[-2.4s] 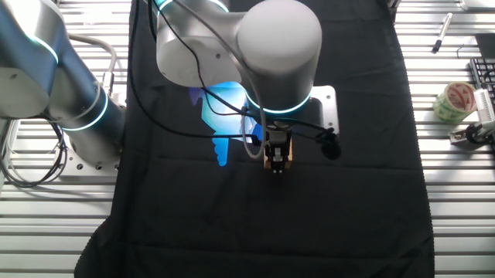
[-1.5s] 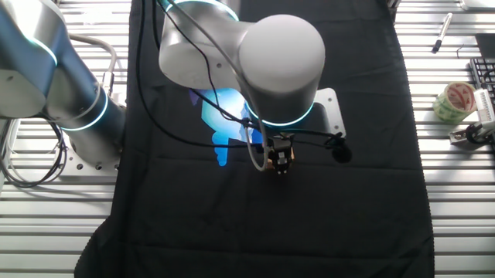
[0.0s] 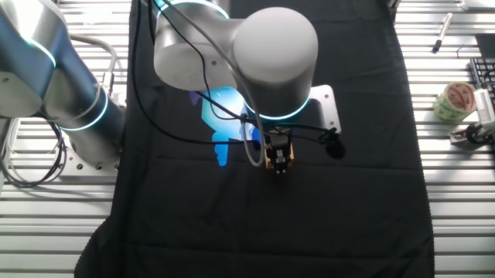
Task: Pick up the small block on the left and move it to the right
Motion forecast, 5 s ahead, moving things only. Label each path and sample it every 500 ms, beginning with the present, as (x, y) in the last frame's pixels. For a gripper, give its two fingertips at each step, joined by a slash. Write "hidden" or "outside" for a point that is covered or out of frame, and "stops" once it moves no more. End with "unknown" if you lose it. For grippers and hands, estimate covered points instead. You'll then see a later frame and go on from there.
small wooden block: (279, 153) (279, 149) (279, 145) (279, 139) (281, 130) (282, 121) (282, 111) (281, 104) (280, 99) stops
gripper: (276, 141)/(280, 164) (278, 140)/(279, 163) (279, 136)/(279, 159) (280, 127)/(279, 149) (284, 119)/(281, 141) (284, 111)/(281, 132) (282, 102)/(280, 123) (281, 93)/(280, 114) (280, 87)/(278, 107) stops

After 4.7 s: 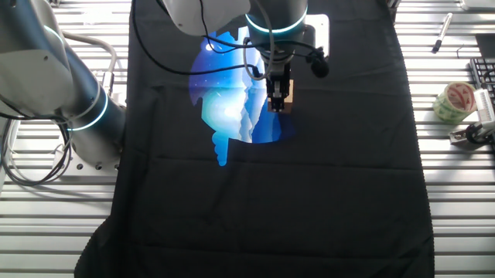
small wooden block: (280, 97) (280, 97) (280, 97) (280, 97) (280, 97) (280, 97) (280, 97) (279, 97) (276, 96) (274, 92) (274, 86)
gripper: (280, 87)/(279, 107) (279, 86)/(279, 107) (279, 87)/(279, 107) (278, 87)/(280, 107) (277, 86)/(281, 106) (277, 87)/(281, 107) (277, 86)/(280, 107) (277, 87)/(279, 107) (274, 87)/(274, 107) (273, 81)/(273, 101) (273, 77)/(273, 96)

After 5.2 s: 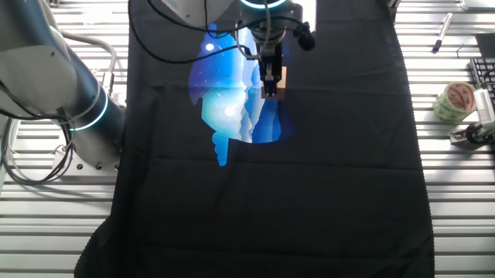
small wooden block: (274, 83) (274, 75) (274, 68) (273, 63) stops
gripper: (274, 75)/(272, 94) (274, 67)/(272, 85) (275, 60)/(272, 78) (272, 51)/(270, 69) (272, 49)/(271, 67) (271, 49)/(271, 67) (271, 49)/(271, 67) stops

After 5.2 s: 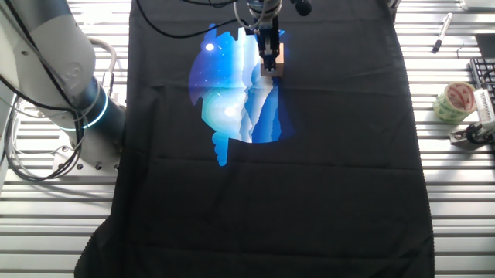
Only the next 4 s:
gripper: (271, 52)/(272, 70) (271, 52)/(271, 70) (271, 48)/(272, 72) (270, 43)/(271, 74) (271, 41)/(272, 72) (269, 35)/(270, 67) (268, 39)/(269, 64) stops

